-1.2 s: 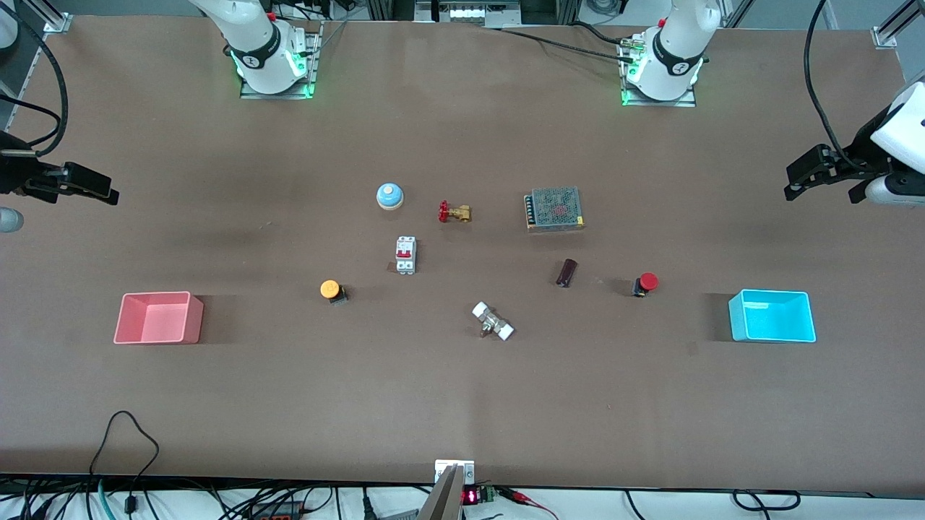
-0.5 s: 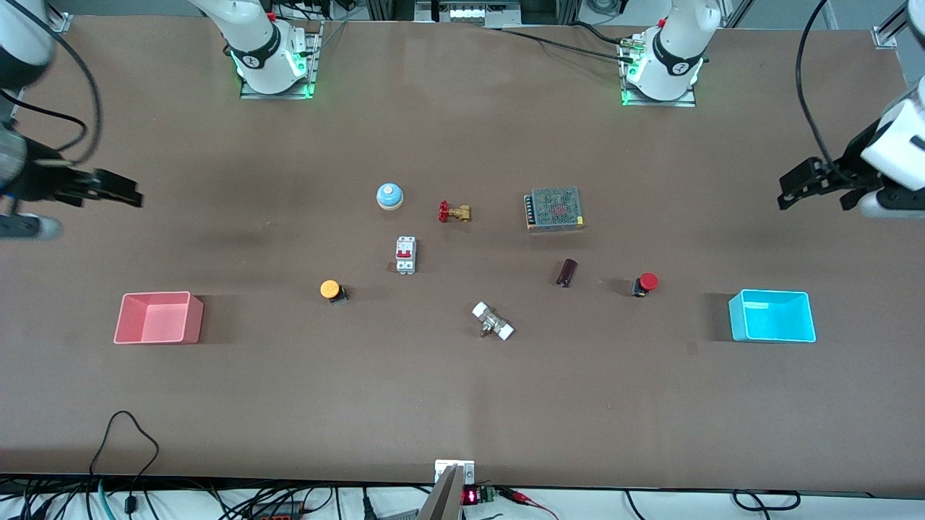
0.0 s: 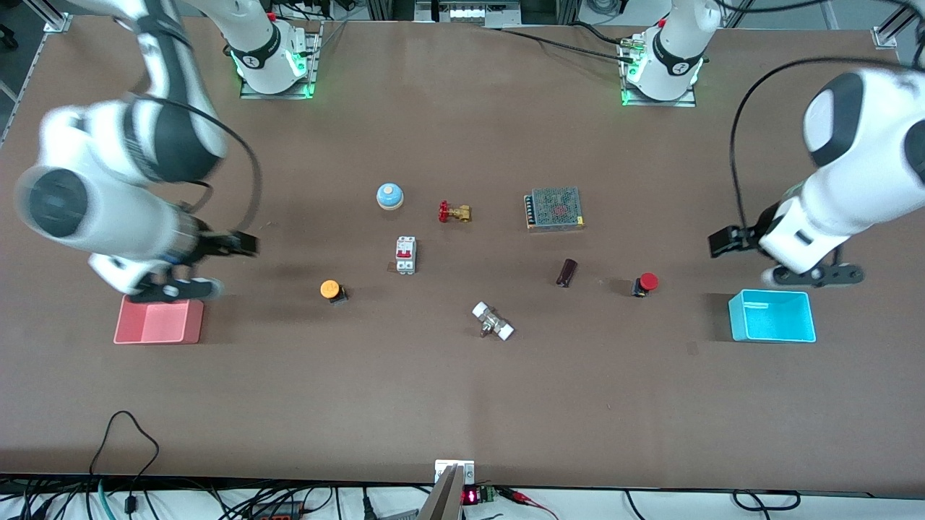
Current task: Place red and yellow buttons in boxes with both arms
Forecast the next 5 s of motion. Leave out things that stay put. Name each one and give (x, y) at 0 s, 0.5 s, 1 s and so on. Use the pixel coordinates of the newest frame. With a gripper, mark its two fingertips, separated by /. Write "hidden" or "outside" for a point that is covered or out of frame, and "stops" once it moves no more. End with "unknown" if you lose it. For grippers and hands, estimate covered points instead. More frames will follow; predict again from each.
yellow button: (334, 292) (334, 292) (334, 292) (334, 292) (334, 292) (334, 292) (328, 292) (263, 298) (198, 305) (150, 310) (149, 313)
red button: (645, 285) (645, 285) (645, 285) (645, 285) (645, 285) (663, 287) (699, 291) (726, 297) (753, 303) (772, 309) (769, 314)
robot's left gripper: (714, 252)/(763, 251) (661, 276)/(704, 274) (639, 281)/(678, 279) (631, 283)/(666, 281) (637, 284)/(657, 282) (647, 289)/(664, 287) (694, 289)/(713, 287) (754, 293)/(774, 293) (778, 297)/(797, 298) (768, 307)/(785, 308) (767, 317)/(791, 318)
robot's right gripper: (201, 255)/(249, 252) (280, 280)/(324, 275) (298, 287)/(339, 282) (308, 288)/(348, 283) (312, 291)/(351, 285) (316, 291)/(348, 285) (324, 290)/(341, 287) (289, 312)/(307, 311) (178, 311)/(196, 315) (142, 301)/(160, 306) (147, 307)/(164, 311)

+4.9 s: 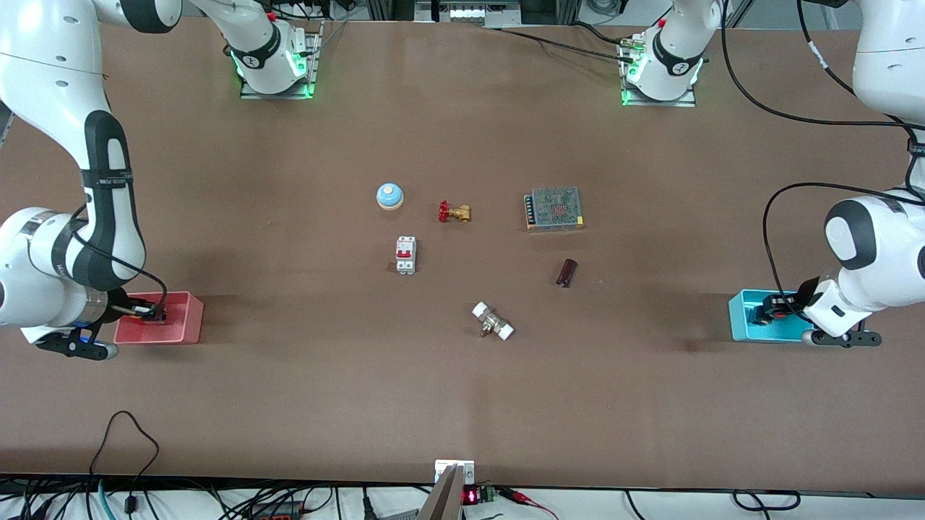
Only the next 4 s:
robot's left gripper: (764, 312)/(783, 312) (767, 328)/(810, 331) (763, 314)/(812, 319) (773, 259)/(830, 264) (781, 225)/(842, 231) (804, 182)/(870, 187) (806, 175)/(873, 180) (806, 175)/(869, 176) (801, 172)/(864, 173)
robot's right gripper: (143, 305)/(160, 309) (156, 310)/(172, 313) (158, 312)/(176, 316) (140, 315)/(178, 324) (113, 303)/(154, 311) (116, 280)/(166, 279) (67, 221)/(122, 220) (73, 219)/(127, 217) (63, 215)/(119, 213)

